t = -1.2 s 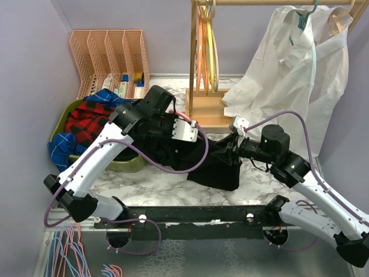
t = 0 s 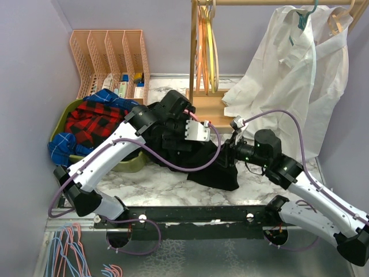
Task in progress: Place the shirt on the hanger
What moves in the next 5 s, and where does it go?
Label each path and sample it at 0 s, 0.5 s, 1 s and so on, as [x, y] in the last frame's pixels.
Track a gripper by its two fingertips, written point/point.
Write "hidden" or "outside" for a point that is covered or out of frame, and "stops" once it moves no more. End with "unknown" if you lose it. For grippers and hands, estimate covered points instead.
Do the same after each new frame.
black shirt: [183, 150] [184, 149] [184, 148] [182, 150] [176, 162] [177, 162] [178, 161] [183, 161] stops
pink hanger: [190, 134] [199, 133] [209, 130] [217, 131] [198, 146] [195, 147] [195, 148] [195, 148] [195, 148] [195, 148] [202, 145]
robot's left gripper: [179, 117]/[177, 141] [168, 126]/[165, 148] [157, 119]/[154, 143] [144, 99]/[158, 118] [172, 111]/[175, 132] [189, 119]/[183, 141] [187, 135]/[187, 136] [186, 134]/[186, 135] [185, 135]/[185, 136] [185, 135]/[185, 136] [190, 123]/[185, 140]
robot's right gripper: [210, 154]/[215, 150] [216, 156]/[222, 153] [221, 156]/[226, 153] [231, 151]/[238, 150] [215, 169]/[219, 164] [213, 171]/[216, 165] [213, 170]/[216, 165] [209, 155]/[218, 145] [220, 159]/[226, 154] [220, 163]/[224, 159] [221, 163]/[222, 162]

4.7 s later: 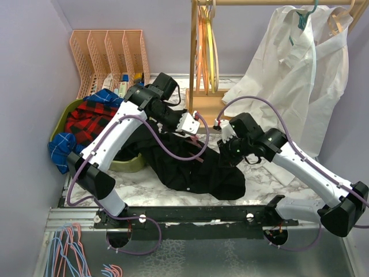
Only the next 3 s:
black shirt: [181, 161] [181, 161] [195, 141] [230, 101] [249, 72] [252, 73] [254, 75]
pink hanger: [195, 148] [206, 143] [230, 116] [260, 53] [272, 21] [275, 23] [278, 25]
robot's left gripper: [186, 134]/[186, 135] [181, 106]/[184, 129] [133, 73]/[153, 92] [120, 74]/[142, 89] [119, 77]/[141, 91] [108, 73]/[134, 85] [96, 73]/[124, 80]
robot's right gripper: [220, 164]/[221, 163] [226, 166]/[227, 166] [244, 141]/[245, 141] [270, 85]/[272, 85] [276, 56]/[278, 55] [279, 55]/[281, 55] [279, 58]/[281, 59]

